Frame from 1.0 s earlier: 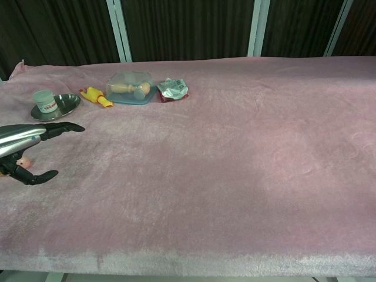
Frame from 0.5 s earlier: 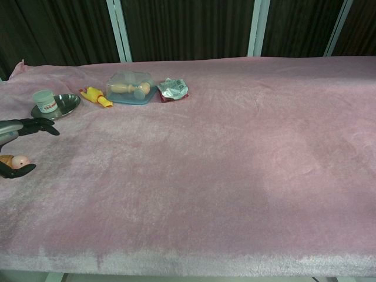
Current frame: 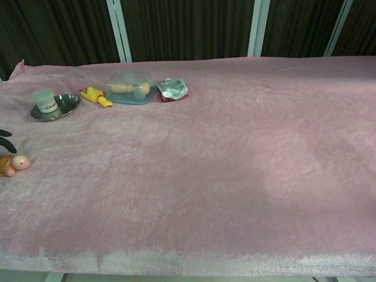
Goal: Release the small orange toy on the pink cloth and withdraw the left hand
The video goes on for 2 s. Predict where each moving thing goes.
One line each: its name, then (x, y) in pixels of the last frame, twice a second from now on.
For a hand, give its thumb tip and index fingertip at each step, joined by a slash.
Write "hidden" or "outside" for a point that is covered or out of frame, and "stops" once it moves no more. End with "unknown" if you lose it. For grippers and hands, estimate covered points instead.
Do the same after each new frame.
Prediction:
small orange toy turtle: (9, 165) (11, 165) (18, 163) (23, 162) (25, 162)
left robot hand: (0, 175)/(16, 152) (2, 173)/(13, 156) (9, 170)/(20, 153) (5, 169)/(23, 135) outside

